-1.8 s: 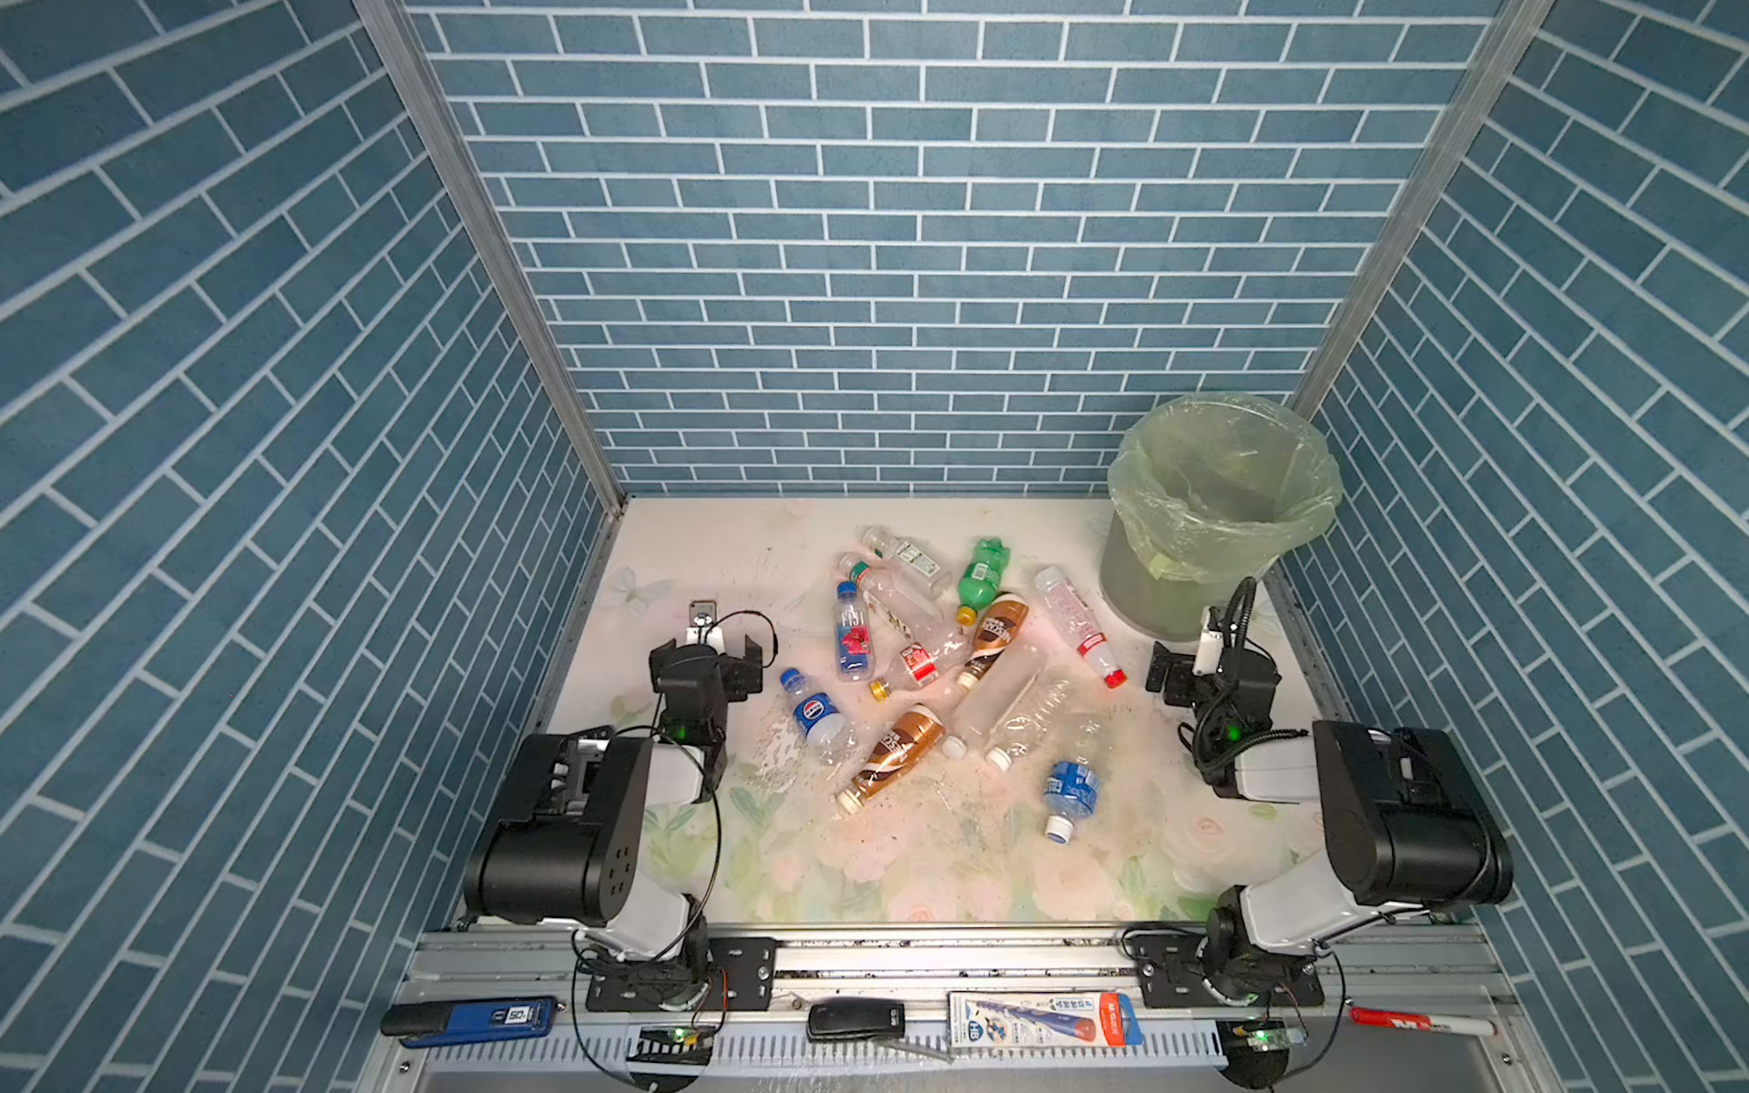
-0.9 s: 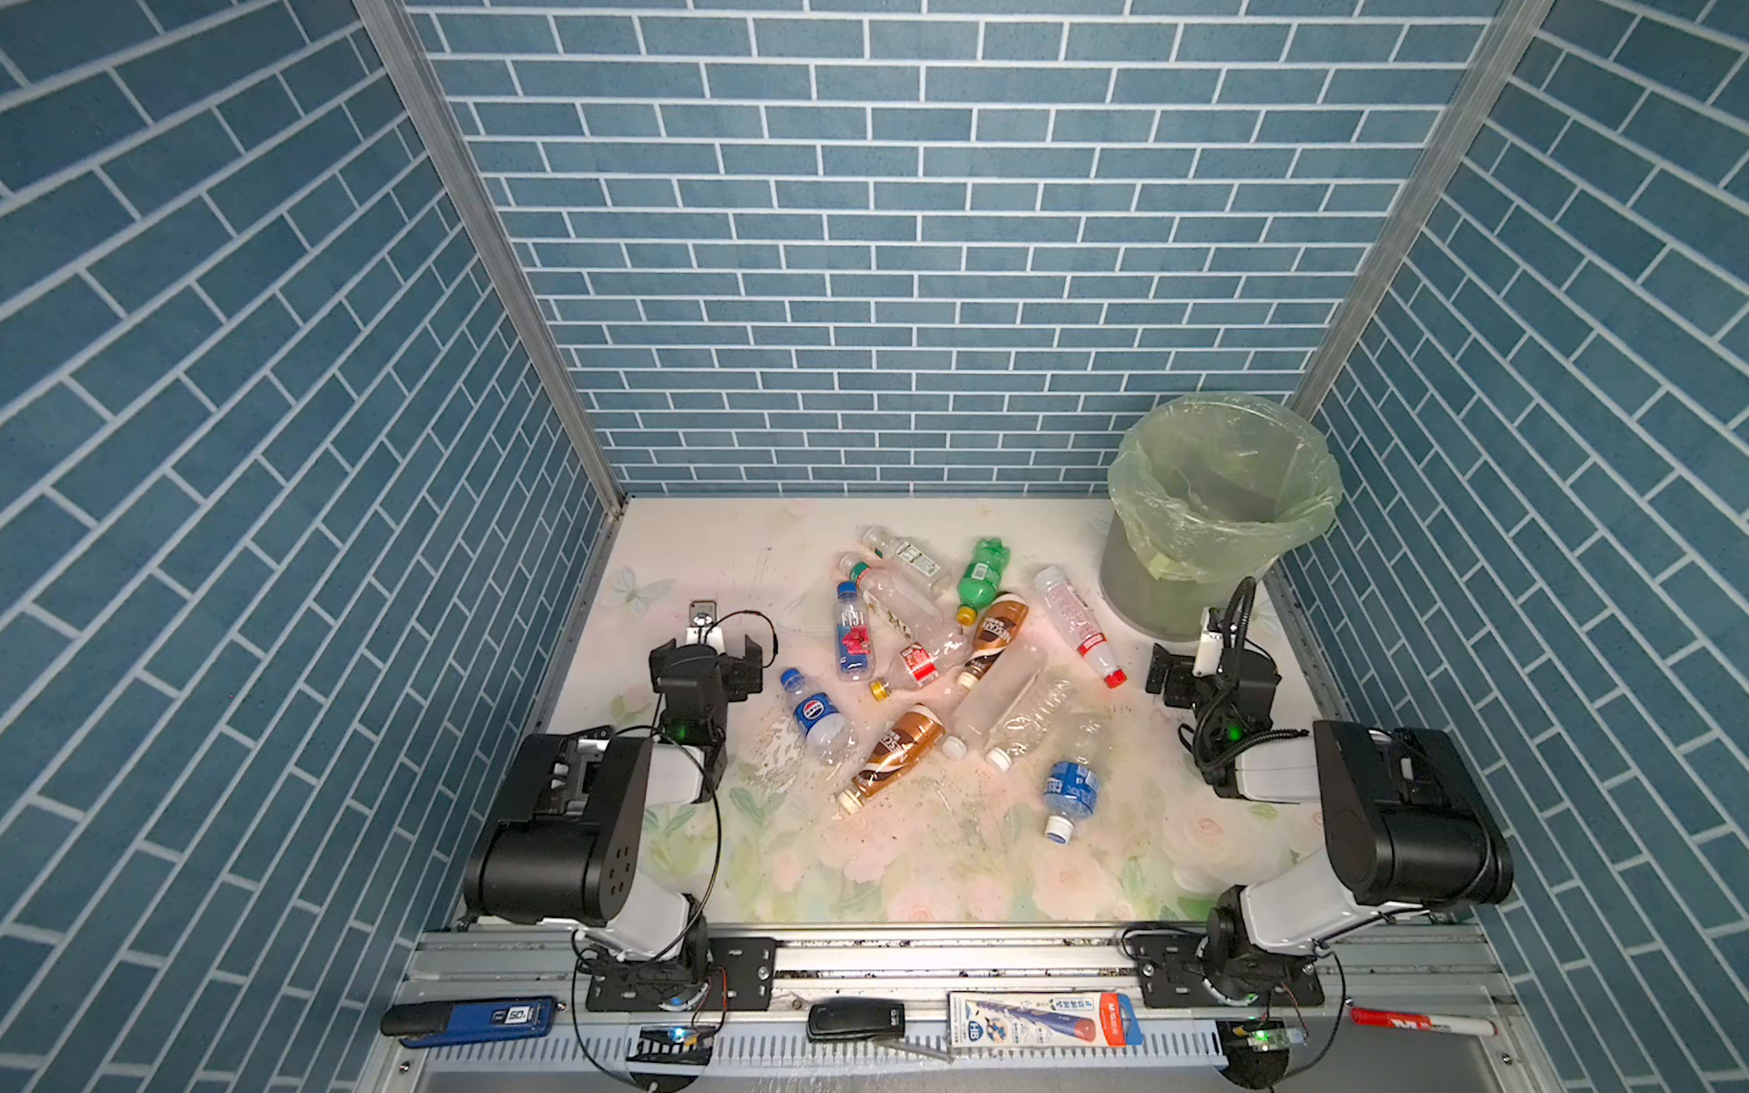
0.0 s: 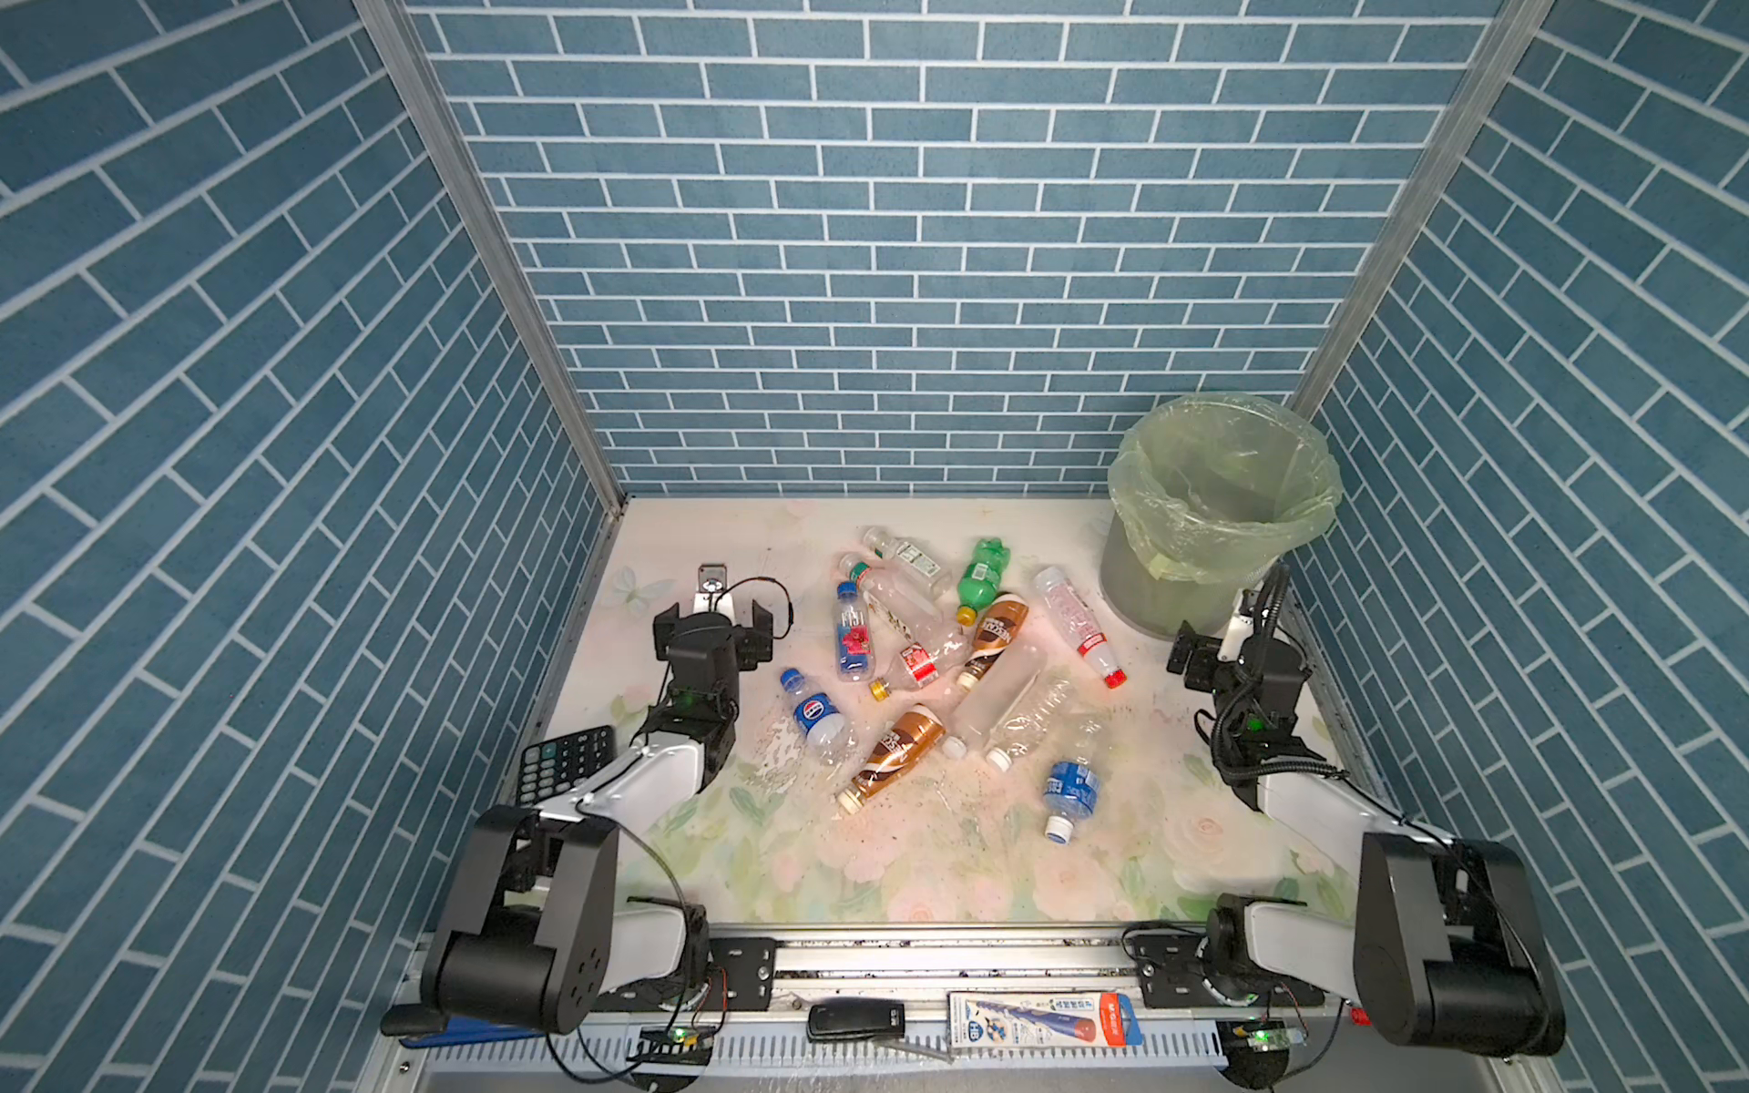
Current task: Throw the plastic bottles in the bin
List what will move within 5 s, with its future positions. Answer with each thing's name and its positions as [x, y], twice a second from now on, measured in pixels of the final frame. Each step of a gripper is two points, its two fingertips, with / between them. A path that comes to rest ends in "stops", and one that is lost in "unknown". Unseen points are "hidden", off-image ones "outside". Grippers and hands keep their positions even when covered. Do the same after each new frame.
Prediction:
blue-label bottle with white cap: [1074, 779] [1074, 779] [1074, 779] [1074, 779] [1080, 780] [1090, 781] [1093, 640] [1196, 468] [1273, 361] hidden hidden
robot's left gripper: [682, 607]/[753, 606] [744, 590]/[814, 583] [892, 637]/[957, 655] [901, 654]/[965, 674] [905, 661]/[969, 681] [913, 665]/[976, 684] [935, 593]/[1003, 611] [975, 489]/[1047, 513] [1002, 478]/[1072, 504] [997, 495]/[1066, 521] [988, 534]/[1055, 557]
robot's right gripper: [1185, 626]/[1257, 639] [1169, 648]/[1233, 674] [1115, 686]/[1179, 711] [1070, 723]/[1131, 743] [1065, 741]/[1111, 757] [1073, 743]/[1108, 756] [1061, 620]/[1099, 625] [1172, 384]/[1219, 390] [1240, 330]/[1322, 337] [1203, 384]/[1292, 387] [1124, 450]/[1171, 447]

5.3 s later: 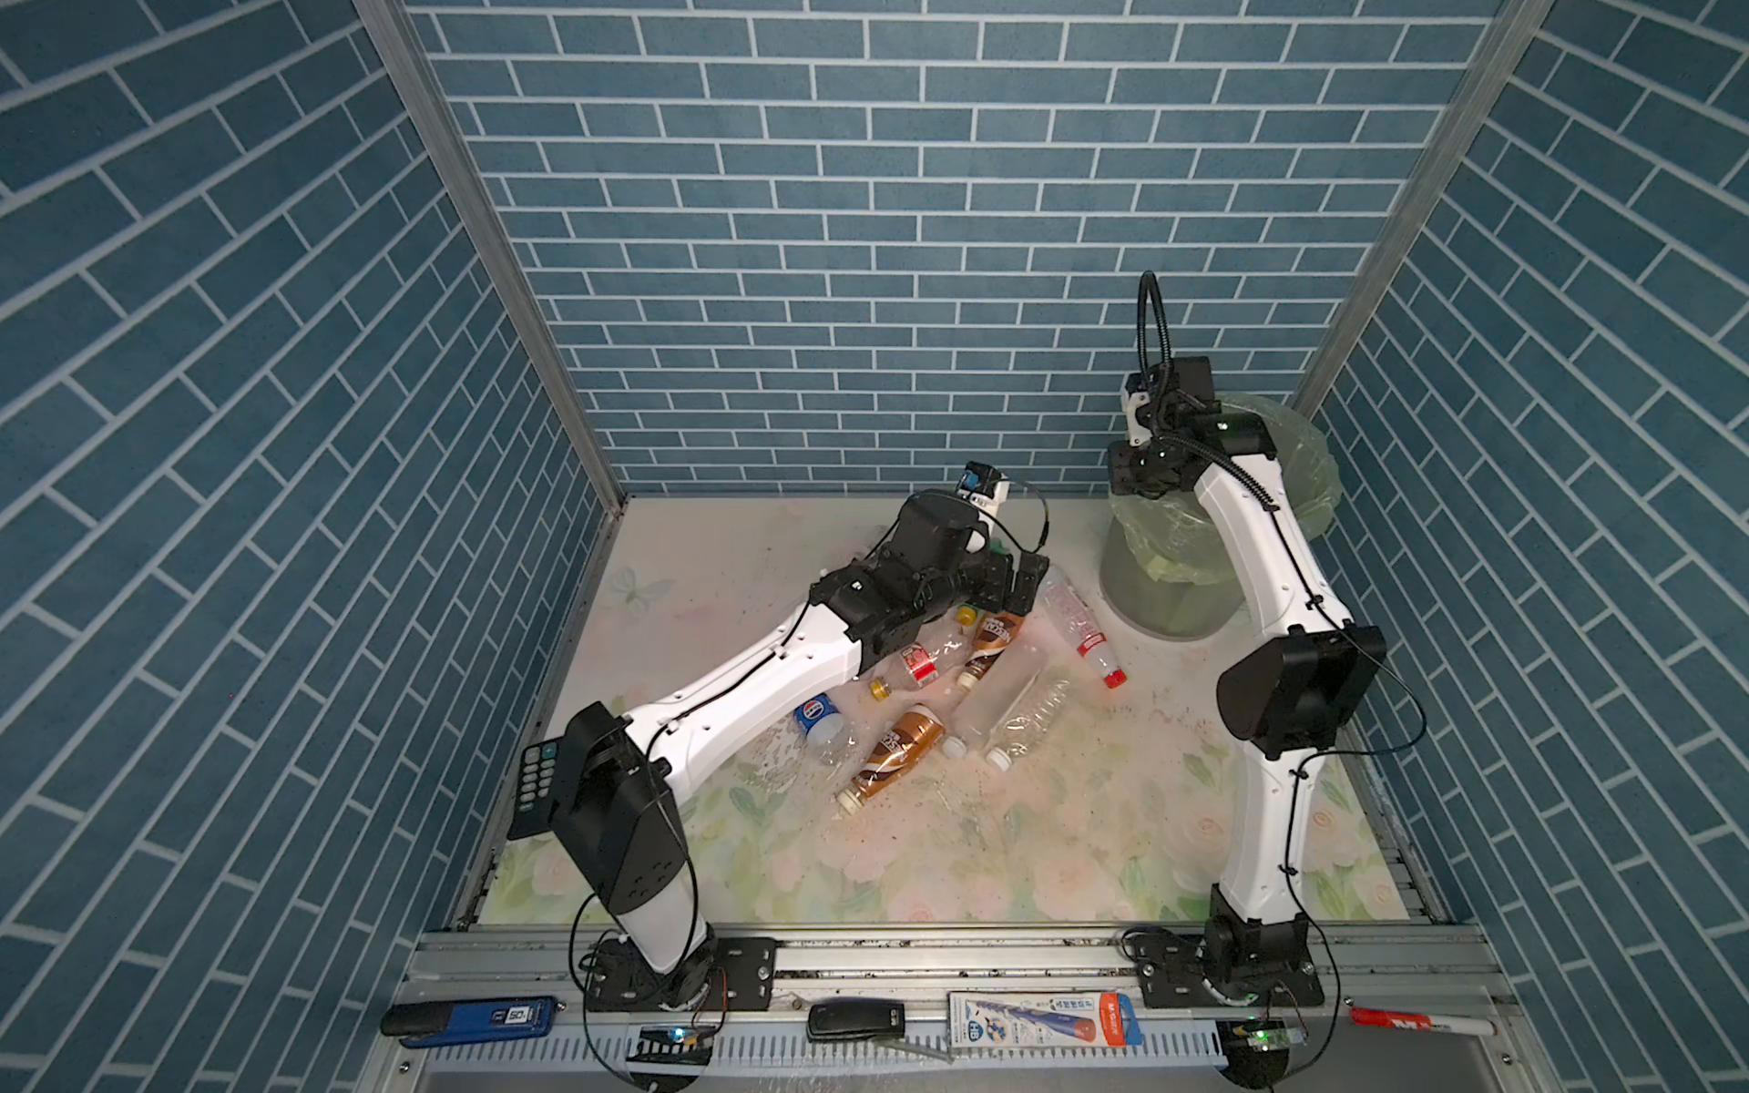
Pepsi bottle with blue cap: [817, 716] [817, 716] [817, 716] [817, 716] [817, 716] [817, 716] [817, 716] [817, 716] [824, 672] [847, 614] [880, 567]
bin with green liner: [1211, 514] [1191, 510] [1145, 500] [1129, 495] stops
robot's left gripper: [978, 542]/[1045, 563] [960, 544]/[1029, 565] [927, 549]/[998, 559] [889, 568]/[958, 569] [779, 615]/[848, 593] [735, 717]/[794, 683] [771, 716]/[823, 684] [790, 716]/[830, 690] [798, 683]/[833, 663] [822, 567]/[852, 546] [862, 539]/[889, 517]
robot's right gripper: [1114, 474]/[1137, 471] [1110, 471]/[1117, 470] [1047, 473]/[1053, 471] [1021, 475]/[1072, 459] [1033, 418]/[1105, 396] [914, 587]/[970, 546] [898, 638]/[951, 597] [901, 651]/[954, 614] [895, 649]/[949, 615] [884, 621]/[938, 589] [884, 599]/[935, 573]

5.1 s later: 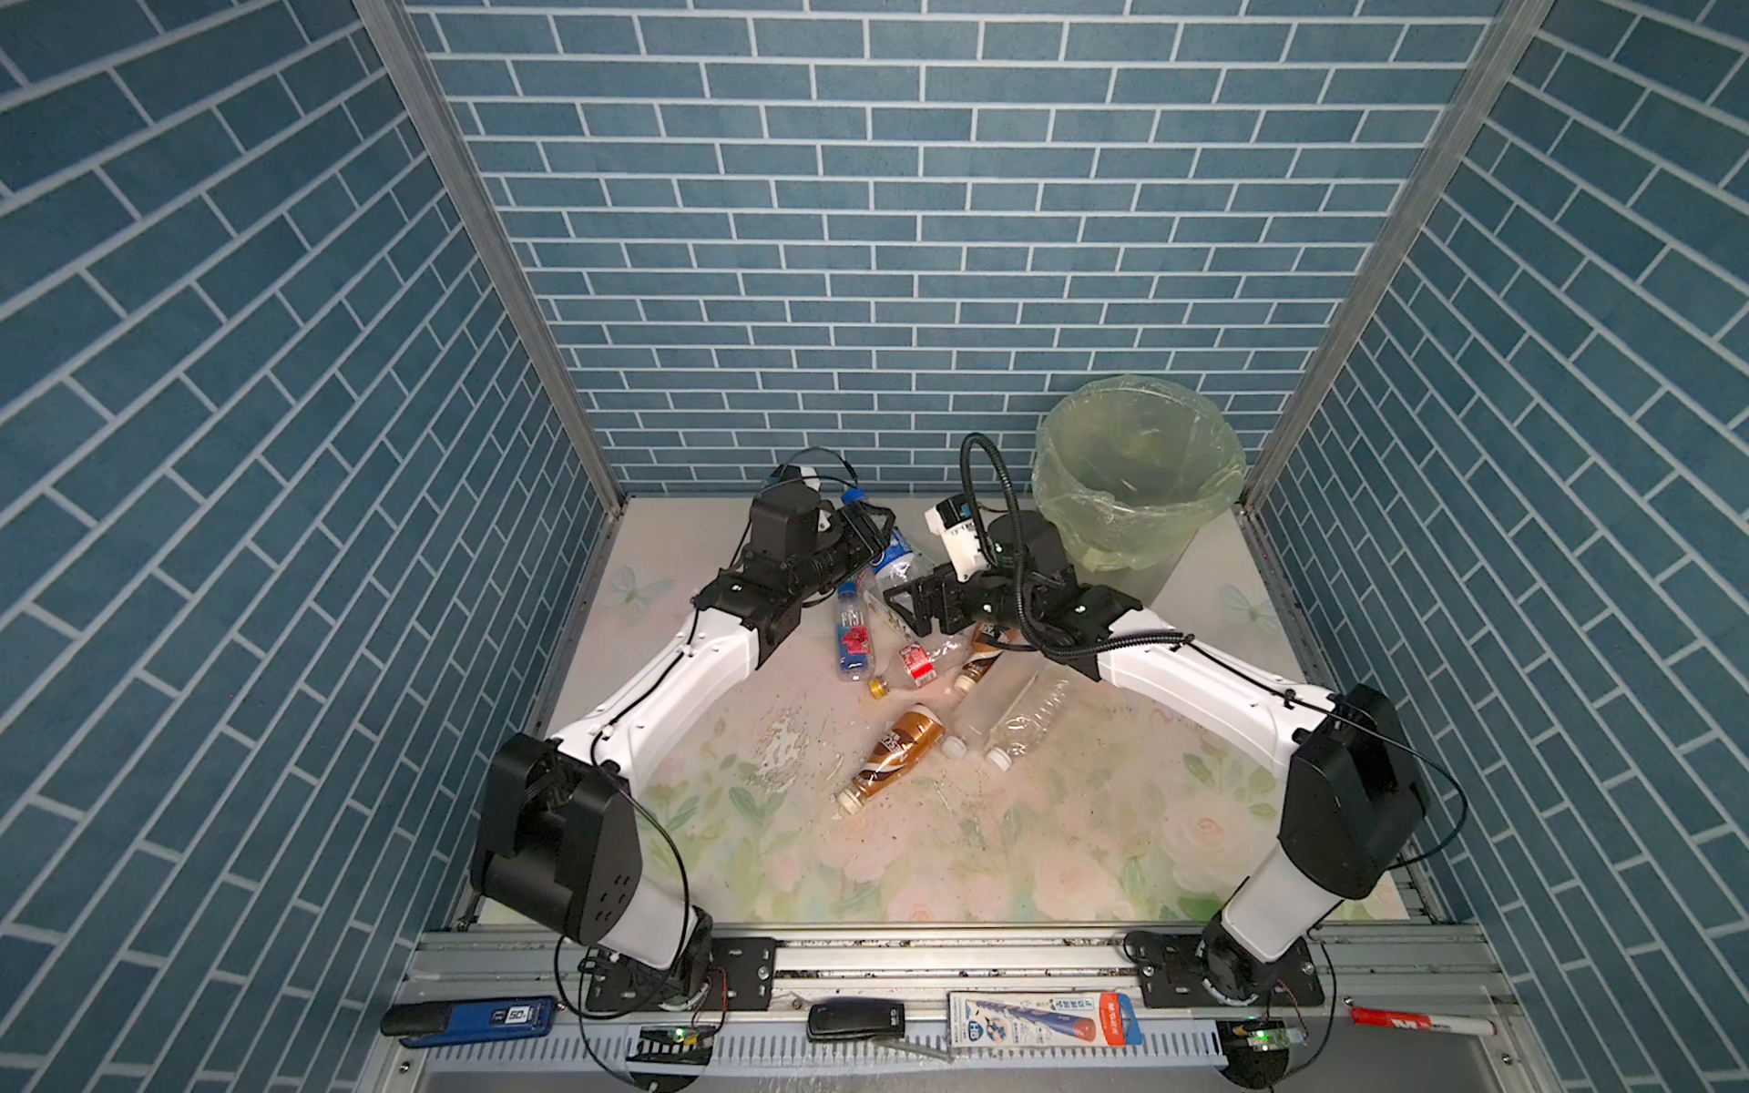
Pepsi bottle with blue cap: [888, 555] [895, 557] [902, 557] [933, 522] [1013, 445] [1142, 377] [1134, 484] hidden hidden hidden hidden
robot's left gripper: [866, 537]/[893, 515] [877, 542]/[904, 519] [873, 548]/[908, 518] [867, 528]/[912, 492] [879, 474]/[926, 445] [962, 432]/[1014, 420] [955, 462]/[1008, 449] [932, 494]/[987, 479] [835, 595]/[893, 573] [822, 652]/[881, 634] [824, 654]/[878, 643]
robot's right gripper: [886, 595]/[933, 574] [878, 591]/[918, 574] [885, 583]/[912, 572] [908, 576]/[936, 566] [980, 475]/[1014, 469] [1150, 362]/[1200, 356] [1116, 423]/[1193, 422] [1121, 398]/[1199, 399] [973, 479]/[1040, 460] [937, 556]/[997, 533] [937, 574]/[996, 553]

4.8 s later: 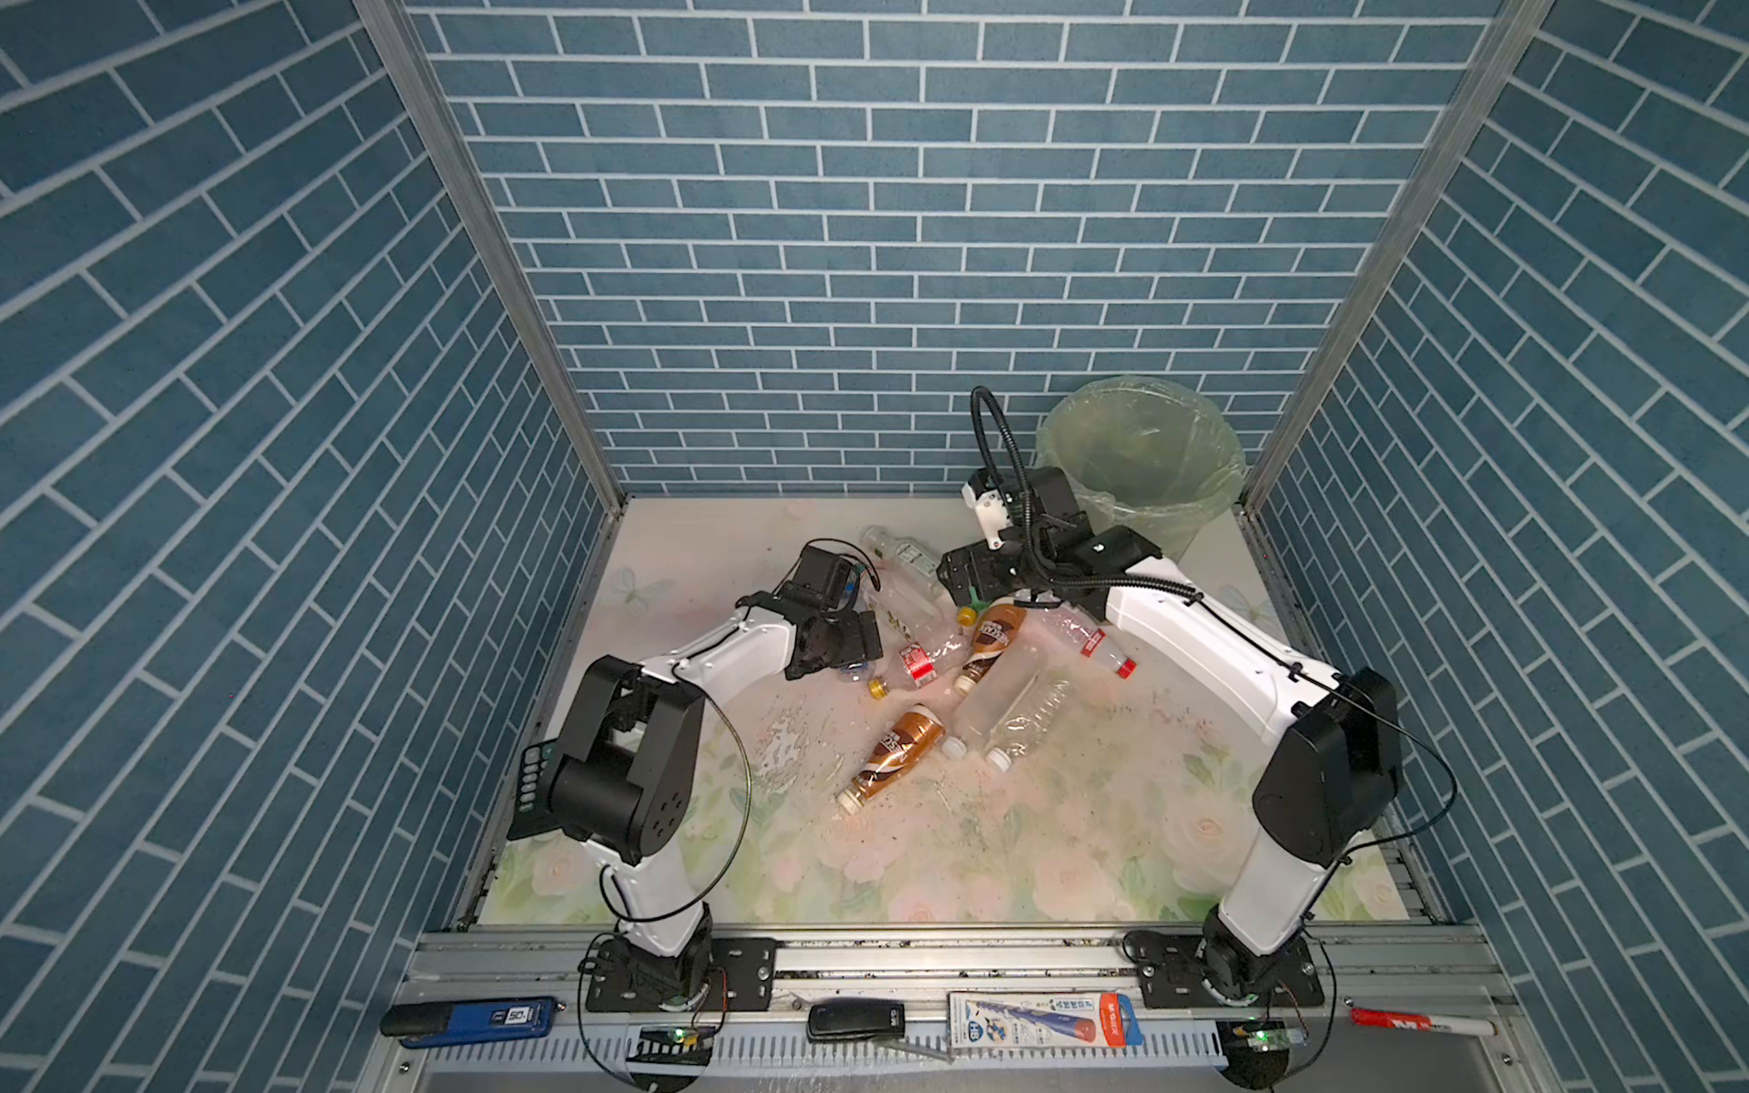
blue-capped bottle with red flower label: [853, 628] [853, 628] [850, 626] [855, 604] [874, 564] [914, 544] [937, 549] [937, 546] [936, 534] [981, 467] [1112, 359]
robot's left gripper: [818, 659]/[875, 645] [829, 647]/[879, 640] [832, 651]/[864, 649] [832, 643]/[860, 638] [863, 593]/[887, 587] [910, 568]/[932, 564] [929, 578]/[951, 575] [928, 577]/[953, 573] [915, 577]/[950, 573] [901, 568]/[957, 570] [974, 445]/[1039, 470]
robot's right gripper: [938, 574]/[997, 552] [938, 570]/[997, 548] [951, 555]/[1010, 540] [954, 550]/[1011, 541] [940, 549]/[994, 548] [923, 533]/[972, 541] [923, 530]/[959, 539] [921, 533]/[944, 539] [916, 530]/[939, 536] [948, 466]/[974, 470] [1097, 318]/[1134, 319]

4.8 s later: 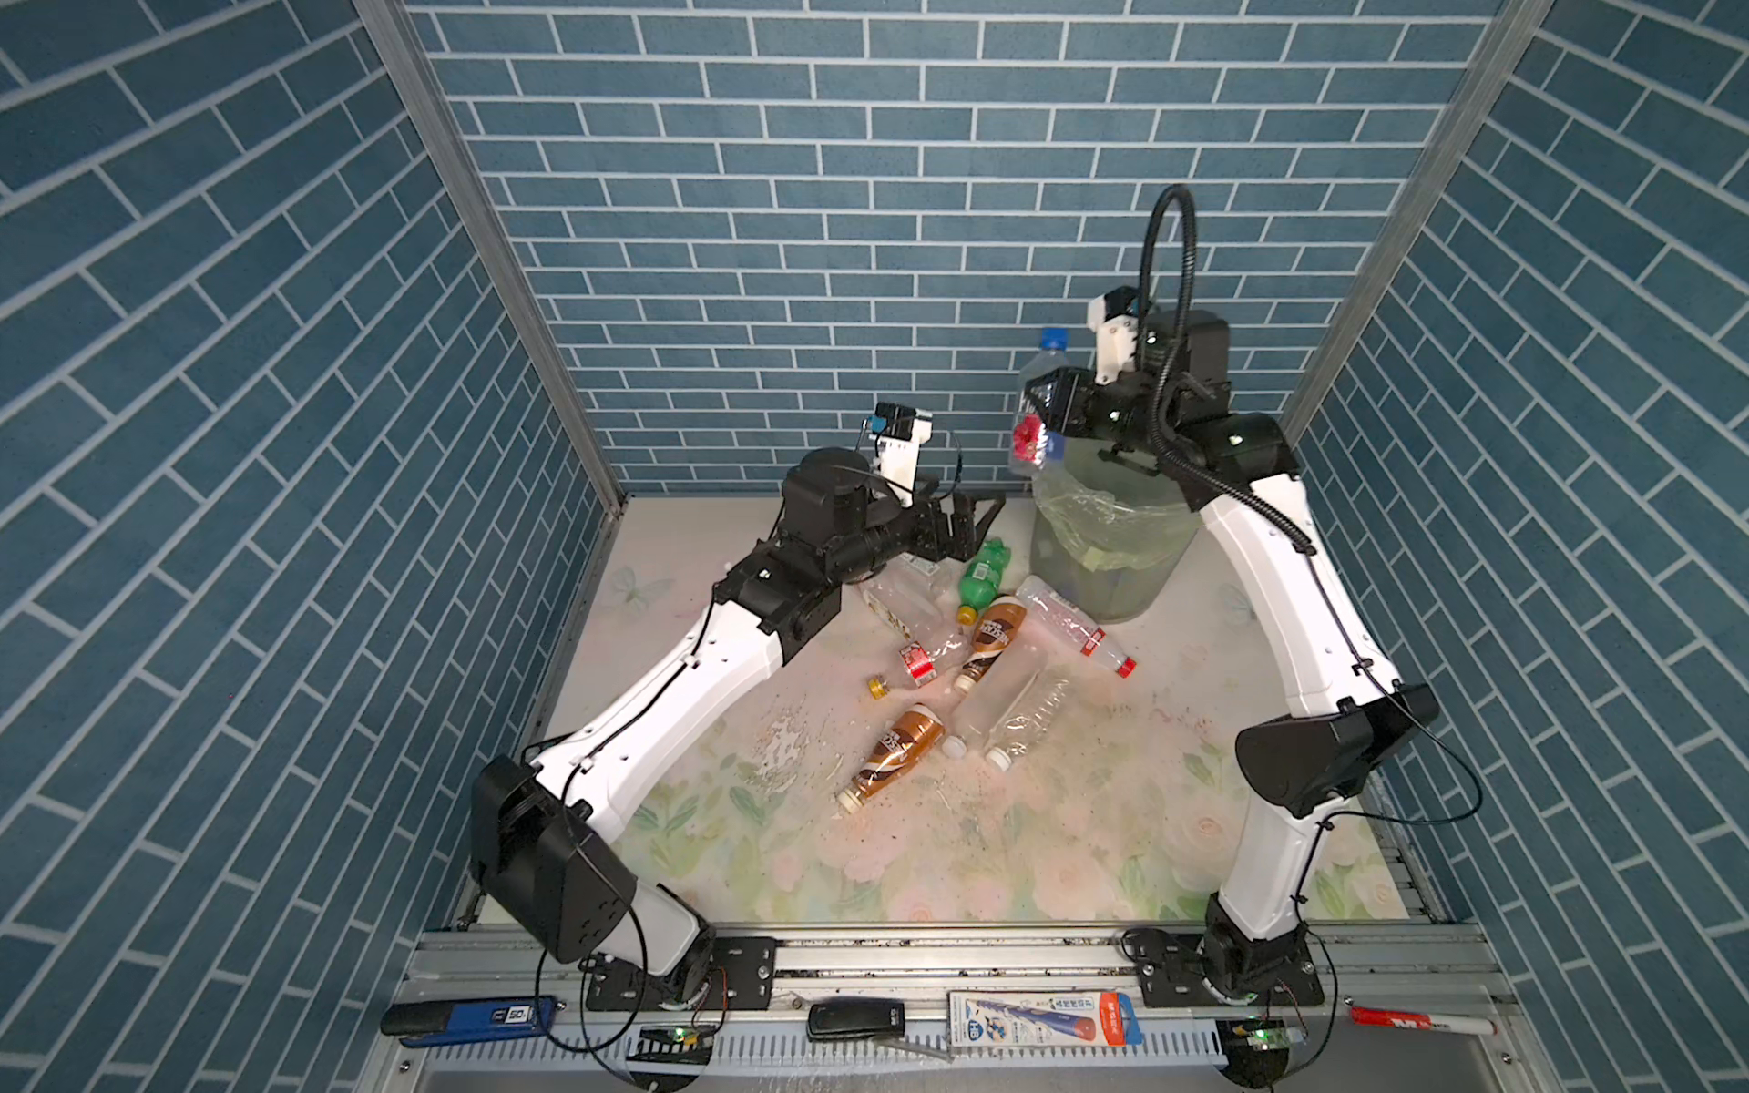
blue-capped bottle with red flower label: [1041, 402] [1219, 295] hidden hidden hidden hidden hidden hidden hidden hidden hidden
clear square bottle with red-white label: [899, 601] [899, 601] [899, 601] [899, 601] [899, 601] [899, 601] [899, 601] [893, 601] [880, 605] [846, 620] [842, 595]
robot's left gripper: [942, 481]/[1004, 497] [985, 448]/[1049, 477] [984, 465]/[1047, 492] [980, 473]/[1043, 499] [910, 552]/[972, 555] [859, 588]/[911, 560] [863, 597]/[915, 571] [862, 609]/[914, 585] [861, 616]/[904, 599] [839, 630]/[872, 617] [829, 617]/[857, 602]
robot's right gripper: [1026, 387]/[1057, 390] [1191, 292]/[1238, 290] [1103, 415]/[1180, 413] [1126, 381]/[1208, 381] [1041, 454]/[1113, 443] [978, 517]/[1044, 503] [978, 531]/[1043, 518] stops

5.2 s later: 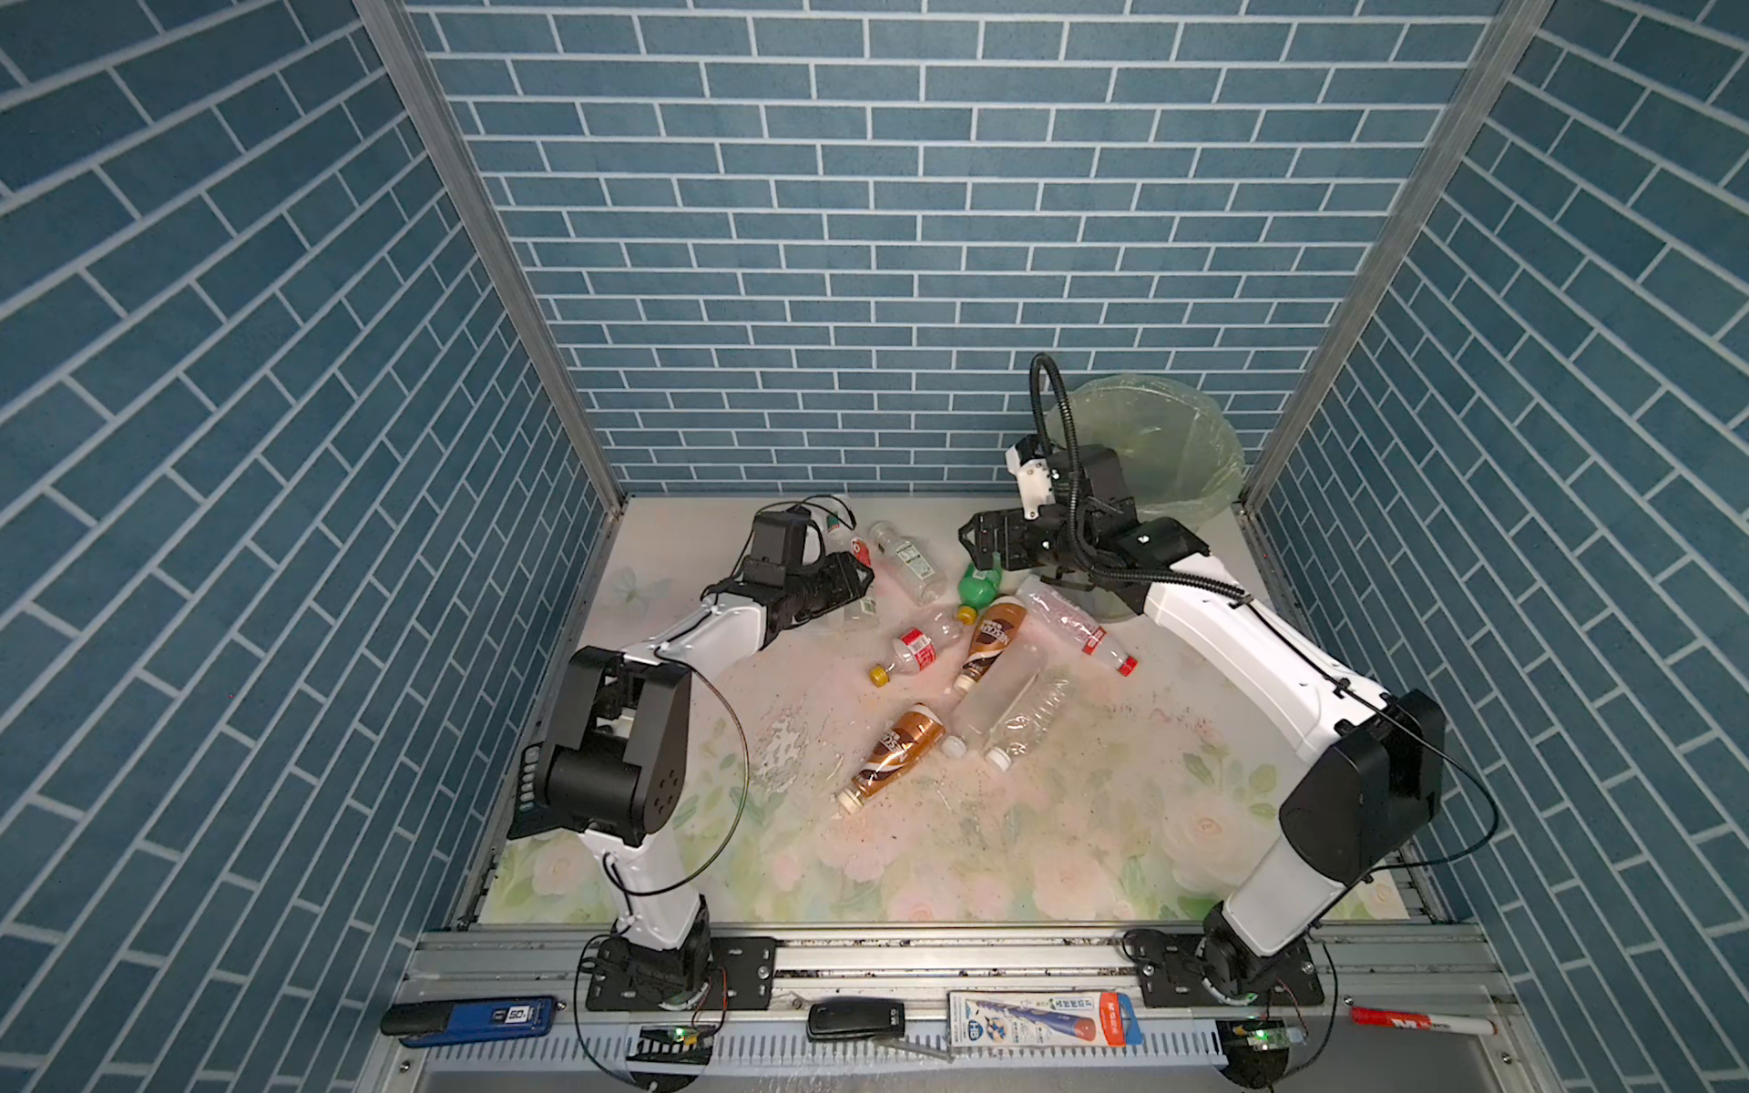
clear square bottle with red-white label: [847, 574] [896, 536] [919, 549] [927, 556] [934, 553] [998, 513] [1200, 391] [1198, 385] hidden hidden hidden
robot's left gripper: [847, 587]/[873, 575] [893, 560]/[918, 556] [916, 570]/[941, 570] [925, 578]/[950, 579] [918, 574]/[955, 576] [913, 553]/[964, 560] [987, 478]/[1047, 512] [991, 490]/[1050, 525] [982, 500]/[1041, 536] [967, 505]/[1028, 538] [887, 558]/[950, 571]
robot's right gripper: [960, 535]/[1021, 527] [922, 495]/[977, 501] [912, 490]/[952, 500] [906, 495]/[930, 502] [913, 496]/[934, 501] [972, 456]/[995, 460] [1190, 295]/[1228, 296] [1253, 257]/[1296, 260] [1129, 366]/[1208, 363] [1131, 345]/[1211, 346] [1069, 439]/[1143, 430]

